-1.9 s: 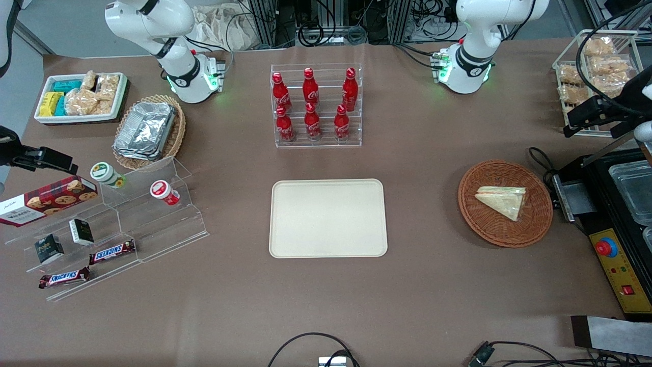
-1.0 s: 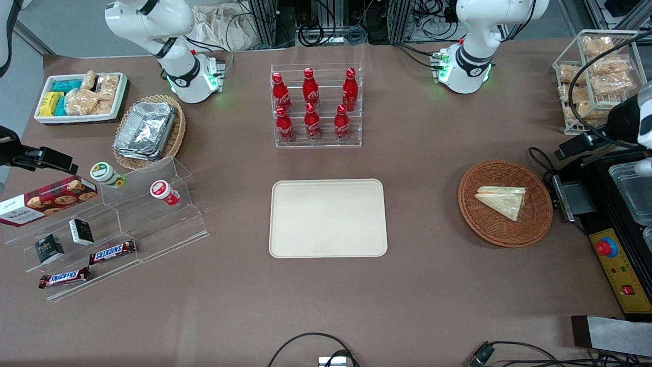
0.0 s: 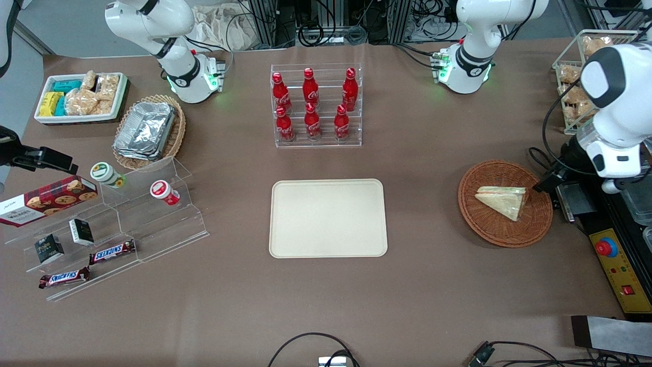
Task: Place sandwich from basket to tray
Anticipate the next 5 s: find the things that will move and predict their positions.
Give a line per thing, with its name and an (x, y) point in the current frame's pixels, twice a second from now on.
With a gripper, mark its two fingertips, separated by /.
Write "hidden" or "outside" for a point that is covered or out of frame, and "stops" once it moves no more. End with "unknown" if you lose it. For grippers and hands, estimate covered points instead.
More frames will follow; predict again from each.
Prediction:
wrapped triangular sandwich: (504, 201) (504, 201) (504, 201) (504, 201) (504, 201) (504, 200) (504, 199) (505, 193) (495, 180) (472, 172) (445, 174)
gripper: (537, 189)/(554, 167) (523, 192)/(535, 171) (516, 195)/(526, 175) (512, 199)/(522, 179) (510, 201)/(520, 181) (509, 201)/(518, 184) (511, 197)/(514, 191) (513, 194)/(514, 191) (503, 177)/(506, 175) (478, 169)/(482, 167) (448, 169)/(453, 168)

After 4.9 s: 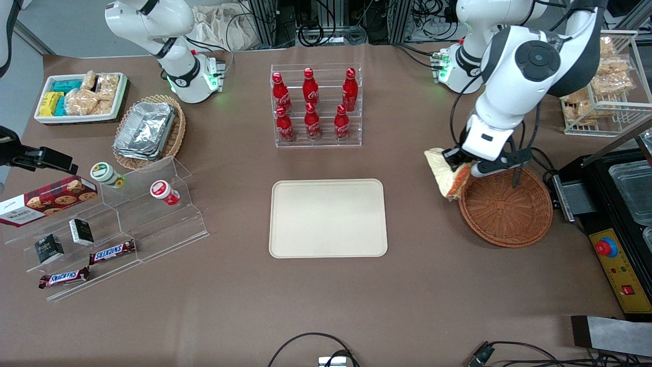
wrapped triangular sandwich: (448, 172) (422, 184) (396, 195) (376, 208) (363, 216) (354, 217) stops
gripper: (453, 169)/(458, 168) (421, 172)/(426, 172) (399, 183)/(404, 183) (377, 200)/(382, 199) (365, 210)/(369, 209) (355, 211)/(360, 211) (356, 214)/(360, 213) (356, 216)/(362, 215) (347, 223)/(369, 220) (355, 237)/(381, 229) (397, 246)/(424, 233)

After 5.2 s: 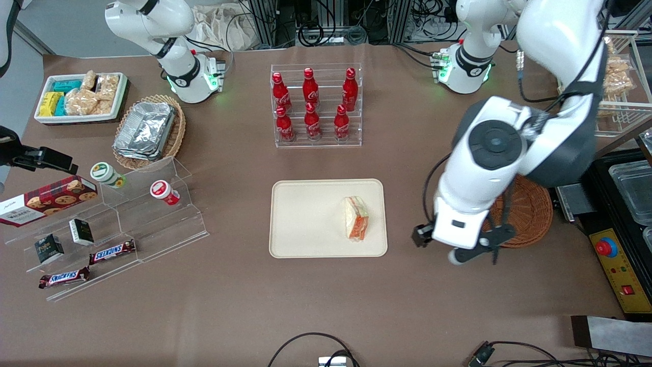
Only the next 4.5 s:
gripper: (425, 244)/(453, 229) (456, 236)/(486, 221) (517, 219)/(550, 208) (549, 190)/(585, 183) (581, 156)/(621, 152) (582, 131)/(631, 129) (572, 125)/(619, 125) stops

